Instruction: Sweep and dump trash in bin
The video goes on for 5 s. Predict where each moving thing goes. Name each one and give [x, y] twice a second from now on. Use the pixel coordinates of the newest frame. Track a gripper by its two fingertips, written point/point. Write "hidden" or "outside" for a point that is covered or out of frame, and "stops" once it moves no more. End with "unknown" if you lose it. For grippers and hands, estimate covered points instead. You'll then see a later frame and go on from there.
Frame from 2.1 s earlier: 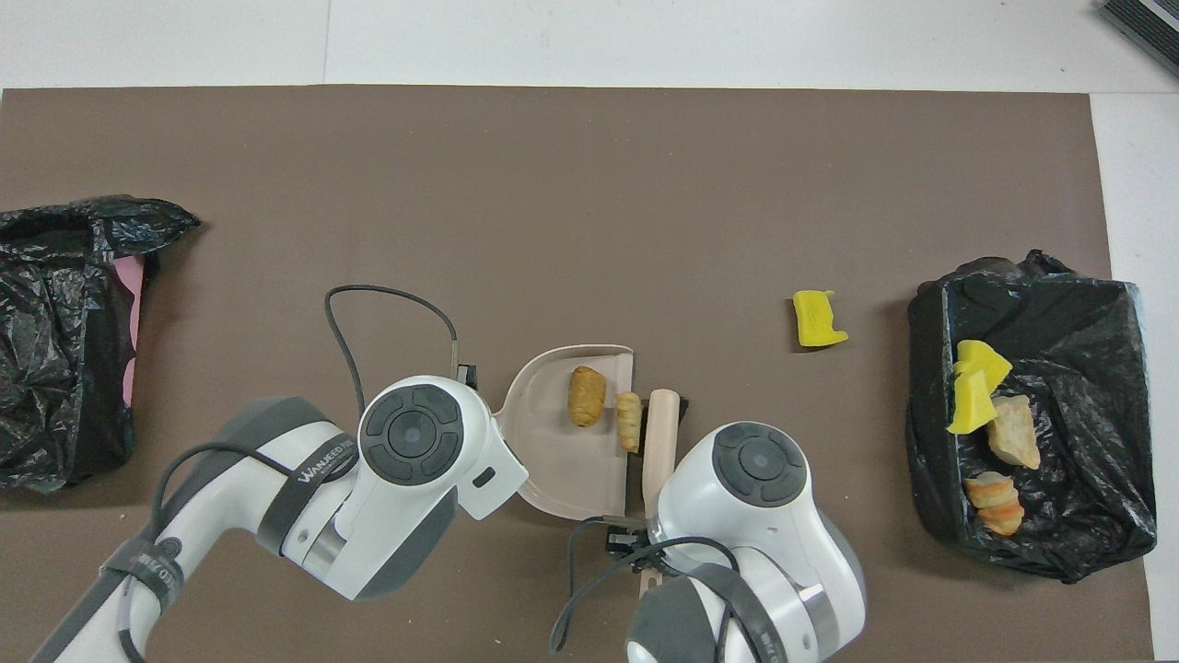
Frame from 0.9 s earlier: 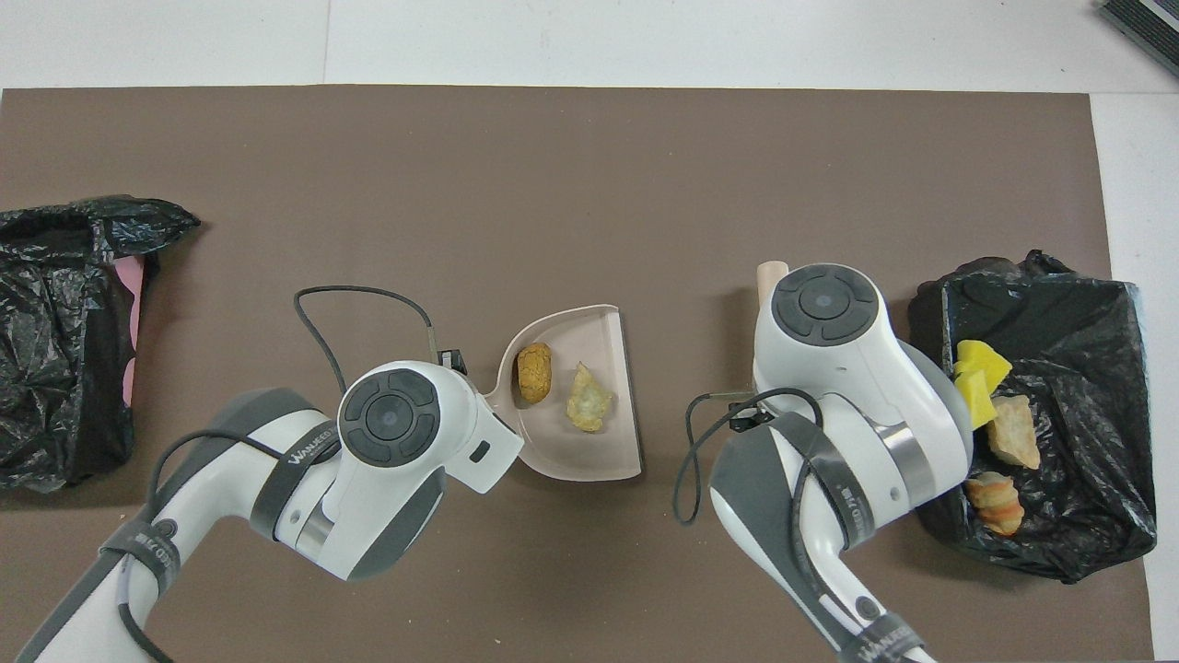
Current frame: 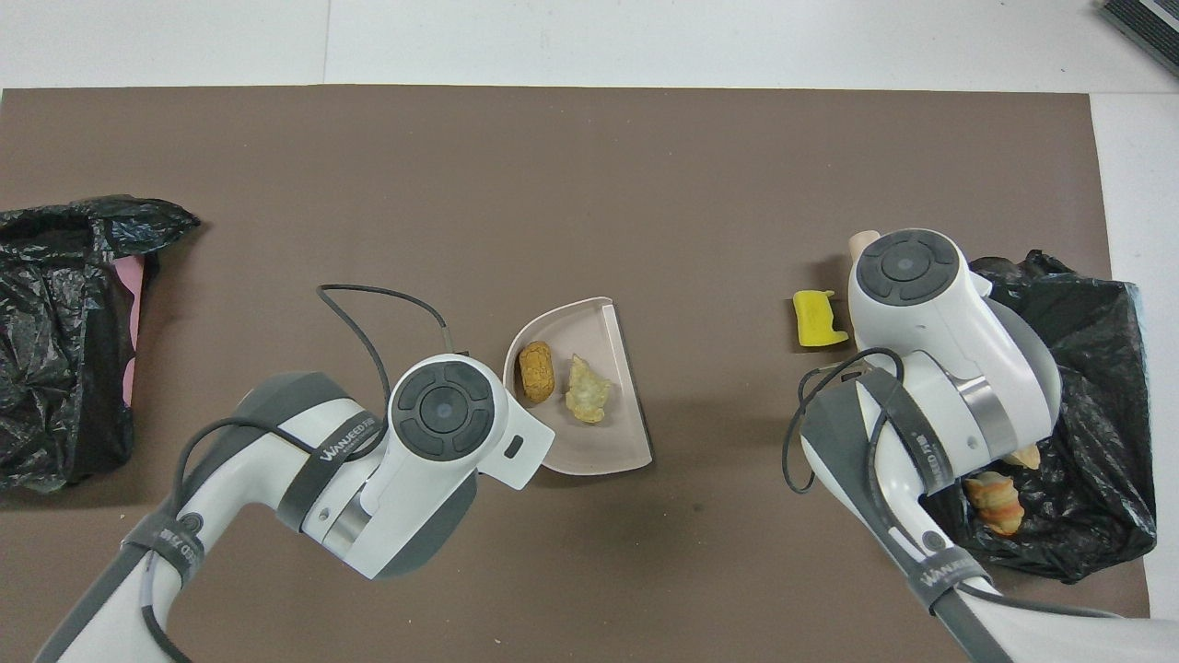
beige dustpan: [567, 392] [571, 401] [571, 389] [556, 340] [549, 323] [519, 294] [404, 260] [261, 252] [95, 279] [1, 317] [3, 343]
beige hand brush: [882, 331] [716, 390] [652, 389] [653, 365] [666, 358] [696, 410] [603, 485] [539, 532] [526, 540] [544, 545] [555, 555]
brown nugget: [536, 370] [540, 377] [540, 370] [526, 326] [520, 309] [488, 280] [373, 246] [237, 237] [84, 258] hidden hidden
small croissant piece: [586, 390] [589, 398] [572, 389] [553, 347] [549, 334] [511, 317] [389, 291] [246, 288] [88, 314] hidden hidden
yellow sponge scrap: [816, 319] [671, 359] [604, 352] [592, 320] [588, 303] [546, 285] [426, 258] [284, 252] [121, 278] [10, 312] hidden
robot's left gripper: [477, 431]/[472, 408] [479, 433]/[473, 410] [481, 422]/[475, 399] [461, 369]/[455, 348] [455, 353]/[448, 332] [416, 321]/[410, 299] [290, 283]/[286, 259] [141, 283]/[139, 258] outside outside outside
robot's right gripper: [887, 413]/[867, 417] [744, 452]/[725, 458] [677, 458]/[659, 463] [687, 435]/[667, 440] [702, 446]/[681, 451] [718, 527]/[695, 529] [614, 583]/[592, 585] [529, 617]/[509, 618] [535, 614]/[516, 614] [557, 631]/[537, 631] [567, 639]/[547, 639]

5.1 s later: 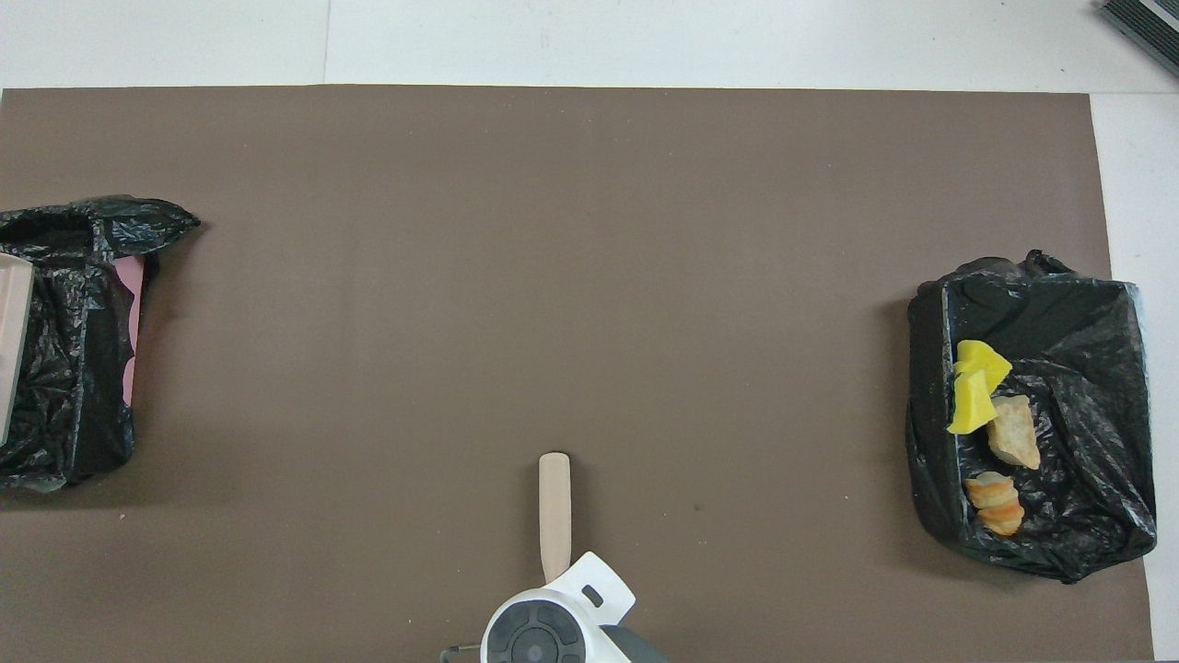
beige dustpan: [4, 346] hidden hidden [4, 313] [62, 273] [148, 249] [265, 250] [367, 257] [432, 264] [530, 269] [542, 269]
brown nugget: hidden [31, 282] [62, 253] [68, 247] hidden hidden hidden [68, 247] stops
small croissant piece: hidden [18, 354] [47, 372] [53, 376] [53, 376] [53, 376] hidden hidden hidden [53, 376] [53, 376]
robot's left gripper: outside outside outside outside outside [54, 351]/[28, 334] [228, 351]/[201, 344] [370, 363]/[343, 358] [479, 360]/[454, 355] [518, 353]/[494, 350] [543, 345]/[520, 344]
robot's right gripper: [565, 635]/[545, 635] [572, 633]/[550, 633] [584, 622]/[542, 622] [632, 549]/[572, 541] [791, 461]/[701, 452] [908, 396]/[805, 393] [969, 350]/[865, 339] [1043, 332]/[937, 314] [1123, 326]/[1014, 308] stops

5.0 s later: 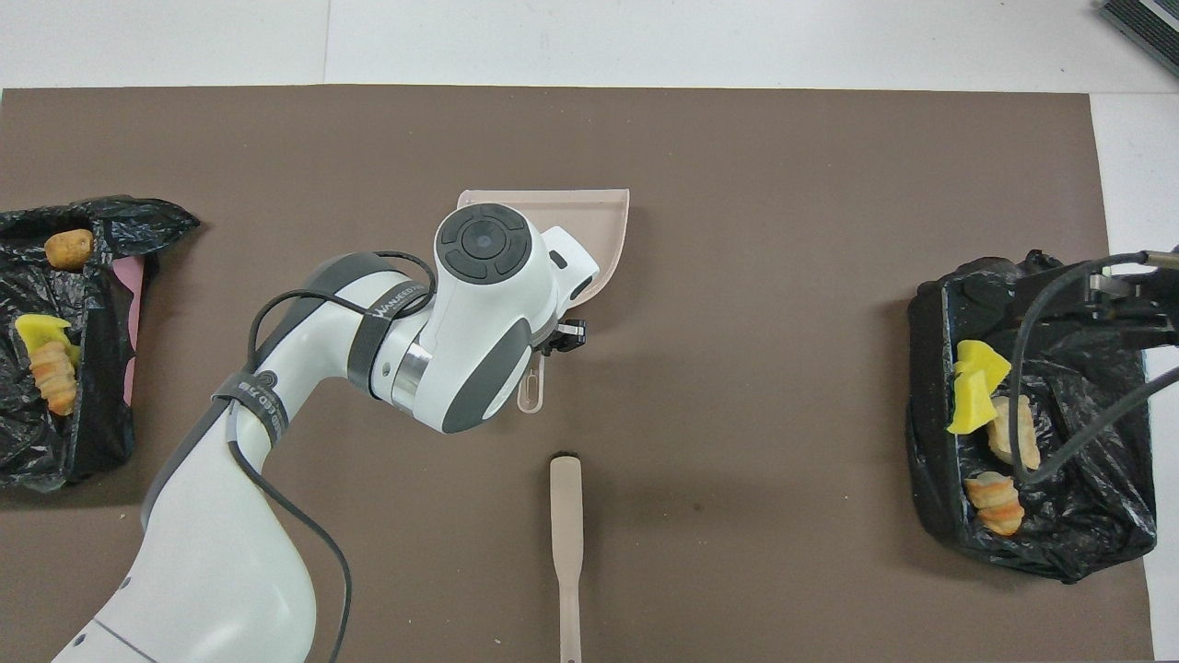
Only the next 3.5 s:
robot's left gripper: [543, 345]/[520, 344] [552, 325]/[486, 325] [452, 263]/[381, 268] [329, 248]/[252, 247] [228, 262]/[143, 257] [185, 296]/[90, 285] [173, 301]/[75, 289] [173, 301]/[75, 289]

